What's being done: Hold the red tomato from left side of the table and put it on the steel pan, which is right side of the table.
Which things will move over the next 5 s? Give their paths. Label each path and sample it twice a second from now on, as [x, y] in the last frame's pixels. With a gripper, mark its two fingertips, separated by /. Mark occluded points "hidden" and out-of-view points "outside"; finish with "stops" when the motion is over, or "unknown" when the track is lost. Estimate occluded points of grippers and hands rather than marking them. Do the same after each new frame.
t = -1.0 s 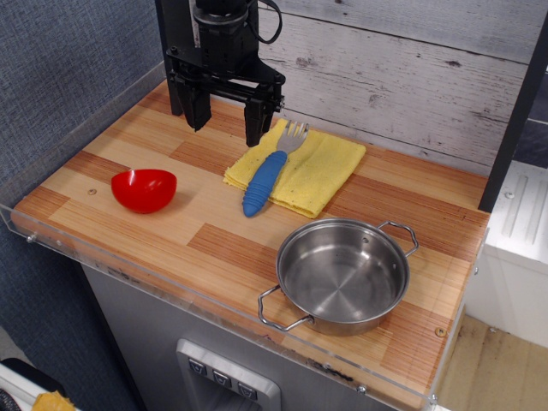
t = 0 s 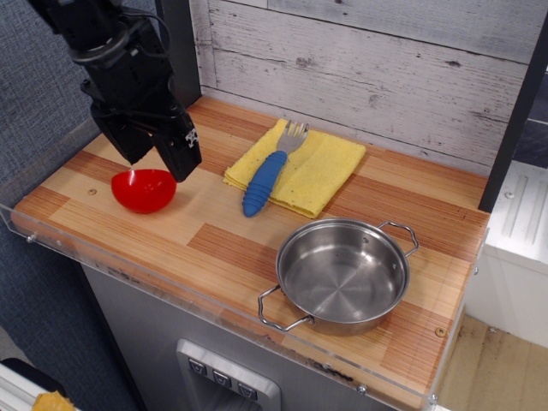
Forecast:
red tomato half: [144, 190] [144, 190] [144, 190] [144, 191] [144, 193] [138, 193] [128, 193] [214, 205] [330, 242] [347, 259] [319, 268]
black robot gripper: [134, 164]/[181, 182] [129, 166]/[171, 184] [133, 162]/[174, 183] [136, 177]/[176, 201] [141, 194]/[181, 219] [141, 193]/[172, 214] [131, 188]/[164, 210] [212, 203]/[251, 220] [320, 242]/[366, 257] [331, 251]/[380, 265] [277, 218]/[348, 235]

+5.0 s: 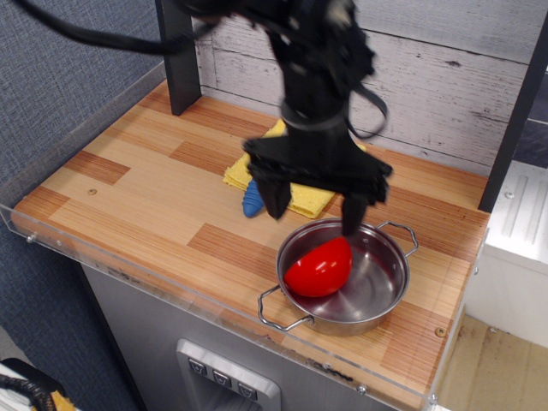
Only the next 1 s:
black robot gripper: [277, 218]/[348, 235] [203, 163]/[274, 172] [166, 177]/[227, 188]

